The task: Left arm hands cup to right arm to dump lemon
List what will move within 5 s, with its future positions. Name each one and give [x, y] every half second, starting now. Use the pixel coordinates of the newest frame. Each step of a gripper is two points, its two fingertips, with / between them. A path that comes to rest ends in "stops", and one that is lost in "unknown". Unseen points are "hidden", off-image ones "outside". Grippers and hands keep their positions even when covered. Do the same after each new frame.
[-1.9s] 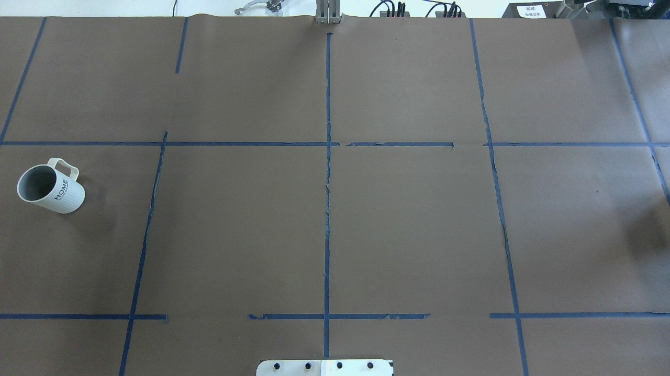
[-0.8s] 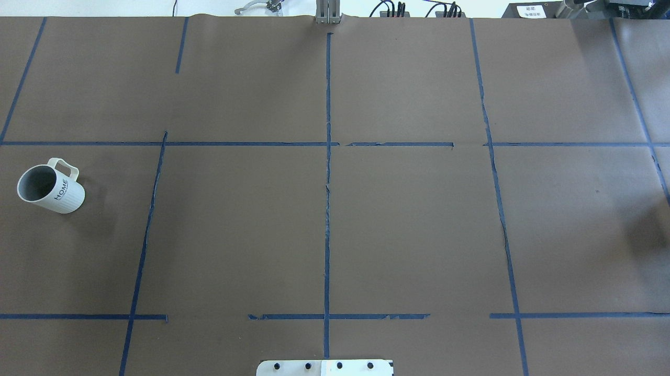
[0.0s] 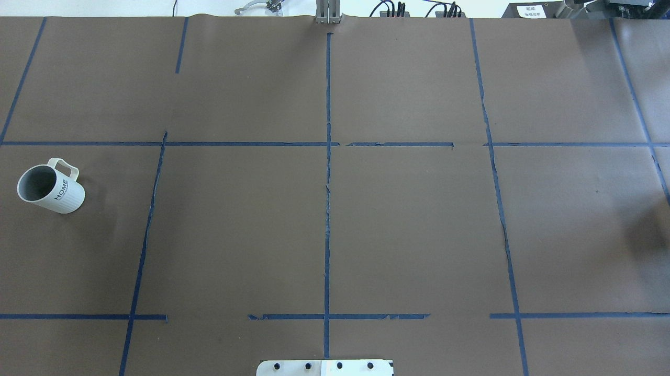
white mug: [51, 188] [51, 188] [51, 188] [51, 188] [53, 187] [58, 178] [93, 146] [150, 126] [211, 130] [248, 138] [282, 140]
robot's left gripper: outside outside/[8, 163] outside/[33, 178] outside/[38, 185] [22, 182]/[31, 183] [27, 176]/[29, 176] [56, 140]/[58, 139] [122, 122]/[123, 121] [183, 134]/[185, 133] [222, 147]/[224, 146] [257, 151]/[258, 149]
robot's right gripper: outside outside outside outside outside outside [652, 121]/outside [532, 117]/[553, 91] [409, 144]/[432, 115] [348, 154]/[375, 123] [315, 166]/[344, 133]

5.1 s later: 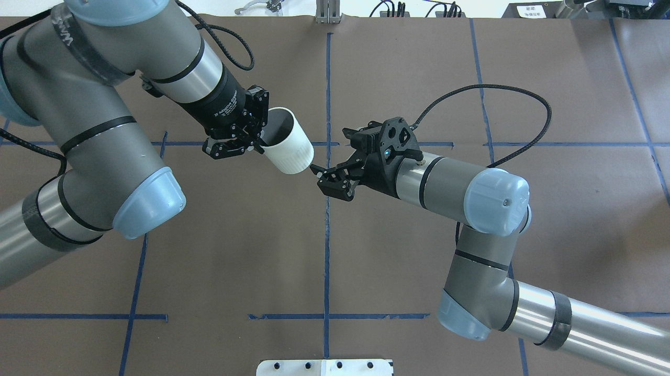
white mug: [286, 140] [305, 135] [311, 139] [316, 143] [320, 147] [321, 149] [321, 150] [318, 151] [335, 139] [426, 110] [527, 113]
robot's left gripper: [260, 150]/[261, 149] [280, 147]/[281, 145] [290, 157]/[291, 156] [291, 160]/[292, 158] [295, 160]/[296, 159] [296, 162]/[298, 160] [302, 160]/[304, 156] [268, 159]/[295, 125] [204, 177]/[246, 150] [153, 177]/[198, 169] [116, 175]/[161, 179]
robot's right gripper: [313, 167]/[342, 134] [304, 173]/[334, 139] [304, 174]/[334, 140] [305, 175]/[335, 141] [306, 176]/[336, 142] [306, 176]/[335, 142] [305, 179]/[332, 149] [307, 181]/[333, 151] [317, 168]/[345, 144] [397, 131]/[427, 120] [515, 142]/[547, 132]

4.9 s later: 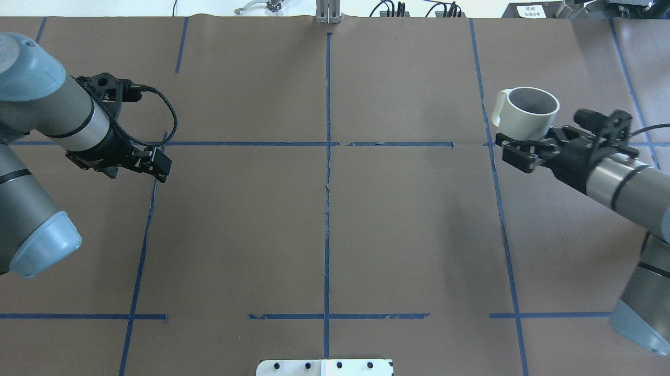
robot's right gripper: [496, 138]/[529, 128] [604, 169]/[634, 156] outside outside outside outside outside outside outside outside outside

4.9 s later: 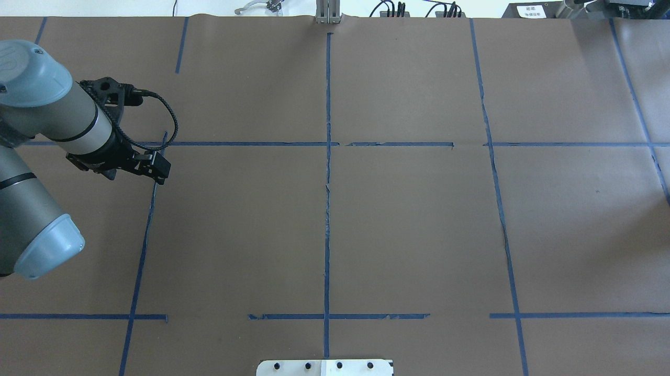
robot's left gripper: [116, 176]/[162, 181] [117, 176]/[162, 180] [117, 176]/[162, 180] [117, 176]/[162, 180] [117, 176]/[162, 180] [117, 175]/[162, 180] [117, 176]/[162, 179] [117, 177]/[163, 180] [137, 174]/[182, 175] [154, 178]/[201, 178] [160, 176]/[207, 175]
robot's right gripper: outside outside outside outside outside outside outside outside outside [597, 119]/[622, 99] [501, 100]/[529, 80]

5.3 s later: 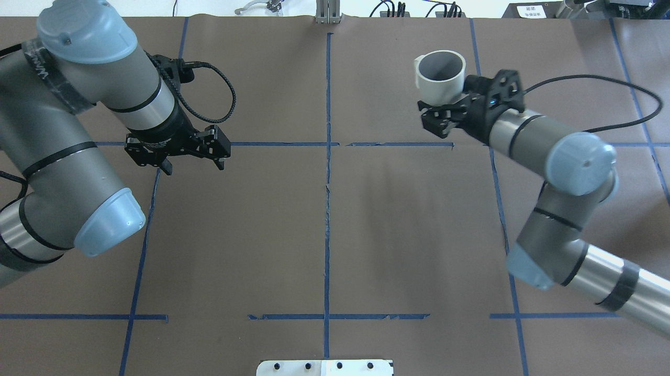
white mug: [440, 77] [361, 115] [341, 135] [330, 143] [320, 143] [317, 145] stops
robot's left gripper: [173, 171]/[220, 167] [202, 159]/[249, 147] [229, 152]/[277, 135] [248, 143]/[295, 125] [261, 145]/[307, 127] [270, 153]/[311, 137] [283, 157]/[308, 148] [289, 158]/[304, 153] [287, 160]/[302, 154] [287, 160]/[299, 156] [292, 159]/[295, 157]
robot's right gripper: [419, 105]/[450, 86] [341, 137]/[376, 120] [321, 159]/[356, 143] [316, 164]/[350, 146] [307, 163]/[342, 145] [303, 164]/[338, 147] [297, 162]/[333, 145] [295, 162]/[332, 145] [298, 163]/[334, 146] stops

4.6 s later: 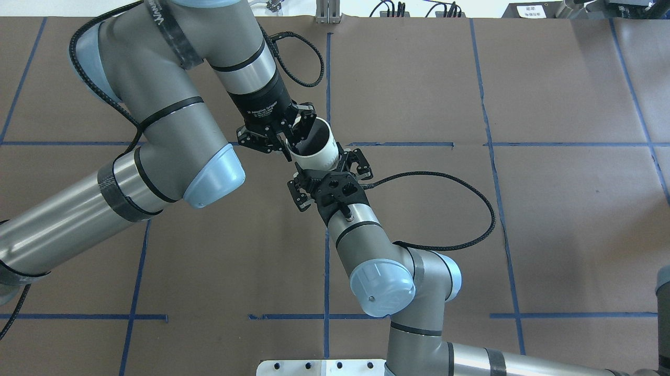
white mug: [314, 145] [315, 147] [315, 147] [313, 140] [281, 114] [219, 107] [147, 132] [99, 164] [81, 178] [69, 191] [59, 200]
robot's left gripper: [289, 160]/[298, 156] [292, 159]/[295, 157] [293, 158]/[295, 157] [293, 151]/[295, 150] [266, 112]/[268, 111] [194, 111]/[196, 110] [119, 135]/[122, 134] [66, 168]/[68, 168] [54, 181]/[56, 181] [45, 192]/[47, 192] [33, 202]/[35, 202]
robot's right gripper: [299, 164]/[335, 147] [299, 167]/[338, 148] [299, 168]/[339, 149] [299, 170]/[339, 151] [301, 173]/[340, 153] [302, 165]/[341, 145] [341, 150]/[377, 132] [411, 123]/[451, 113] [486, 108]/[527, 100] [560, 116]/[596, 101] [593, 126]/[627, 109]

